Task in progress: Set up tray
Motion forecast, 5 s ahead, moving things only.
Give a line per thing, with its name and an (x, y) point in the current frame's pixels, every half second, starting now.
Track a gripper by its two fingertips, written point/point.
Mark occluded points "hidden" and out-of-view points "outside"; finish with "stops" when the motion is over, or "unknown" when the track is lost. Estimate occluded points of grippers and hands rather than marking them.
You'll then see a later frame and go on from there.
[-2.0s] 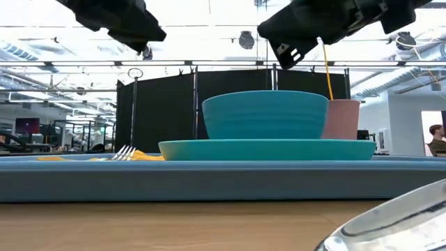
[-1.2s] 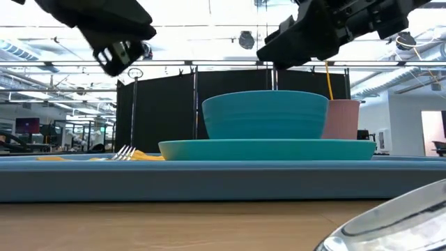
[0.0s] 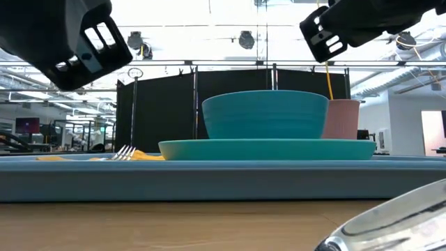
metal spoon with orange and white handle: (394, 226) (394, 226) (394, 226) (396, 223) (366, 228) (314, 241) (272, 238) (244, 226) (261, 229) (279, 233) (286, 234)
robot's left gripper: (55, 46)/outside (1, 100)/outside outside outside outside (122, 209)/(61, 226) (167, 207)/(134, 219) (165, 211)/(163, 212) (172, 199)/(171, 199) (162, 108)/(162, 108) (192, 104)/(153, 63)
robot's right gripper: (325, 18)/(325, 18) outside outside outside outside outside stops

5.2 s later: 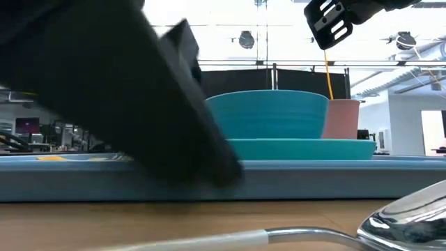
metal spoon with orange and white handle: (286, 234) (286, 234) (266, 206) (246, 177) (220, 139) (170, 58) (142, 45) (124, 74) (122, 105) (133, 126) (136, 139)
robot's left gripper: (213, 156)/(172, 132) (231, 233)/outside outside (231, 209)/(231, 210) (230, 115)/(230, 114) (213, 5)/(214, 3) (190, 40)/(191, 39) (148, 60)/(149, 60) (130, 105)/(131, 104) (150, 120)/(151, 120) (141, 147)/(142, 146)

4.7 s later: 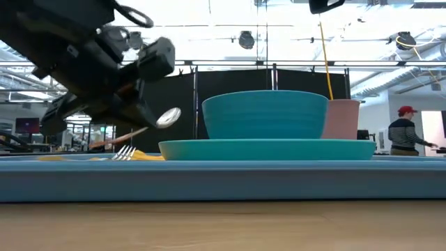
metal spoon with orange and white handle: (137, 132) (134, 144) (132, 155) (130, 158) stops
robot's left gripper: (148, 125)/(150, 125) (139, 151)/(140, 151) (138, 154)/(139, 154) (139, 155)/(140, 154) (138, 155)/(141, 154) (137, 152)/(142, 149) (137, 120)/(141, 117) (88, 42)/(88, 36) outside outside outside
robot's right gripper: outside outside outside outside outside outside outside outside outside (182, 66)/(184, 74) (181, 103)/(183, 110)

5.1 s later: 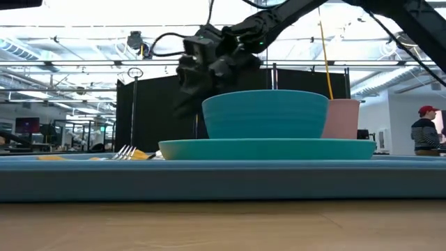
metal spoon with orange and white handle: (131, 159) (131, 159) (131, 159) (131, 159) (131, 159) (131, 159) (131, 158) (127, 155) stops
robot's right gripper: (178, 108)/(181, 114) (175, 115)/(179, 123) (167, 122)/(174, 133) (171, 128)/(180, 139) (169, 142)/(178, 152) (165, 143)/(173, 153) (167, 146)/(169, 149) (162, 142)/(162, 143) (158, 138)/(158, 138) stops

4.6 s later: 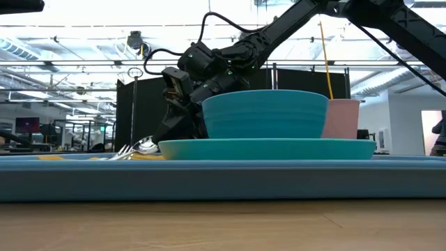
blue ribbed bowl: (266, 119) (266, 119) (266, 119) (266, 119) (266, 119) (266, 119) (266, 119) (266, 119) (266, 119) (266, 119) (281, 116)
robot's left gripper: (42, 6)/(39, 1) (42, 7)/(39, 2) (42, 7)/(39, 2) (42, 7)/(39, 2) (41, 10)/(39, 6) (41, 11)/(39, 6) (39, 17)/(36, 13) (36, 19)/(33, 13) (45, 23)/(43, 18) (62, 39)/(61, 35) (93, 41)/(93, 38)
robot's right gripper: (158, 138)/(158, 139) (157, 138)/(158, 138) (157, 138)/(158, 138) (154, 134)/(157, 140) (150, 131)/(155, 138) (138, 98)/(141, 105) (161, 80)/(164, 84) (178, 70)/(180, 71) (230, 79)/(231, 79) (272, 78)/(272, 78) (337, 94)/(331, 98)

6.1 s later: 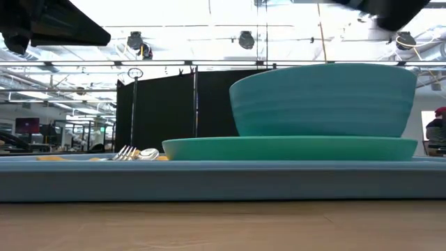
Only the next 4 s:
blue ribbed bowl: (323, 106) (302, 111) (287, 115) (287, 115) (284, 114) (268, 117) (265, 117) (258, 119) (251, 121)
teal plate: (290, 150) (290, 150) (290, 150) (289, 149) (286, 148) (276, 151) (274, 151) (271, 151) (268, 151)
robot's right gripper: (395, 32)/(393, 33) (375, 105)/(375, 106) (321, 106)/(321, 106) (354, 85)/(346, 90) (379, 137)/(357, 143) (348, 129)/(334, 133) (321, 135)/(311, 135) (327, 144)/(316, 143) (326, 163)/(318, 161)

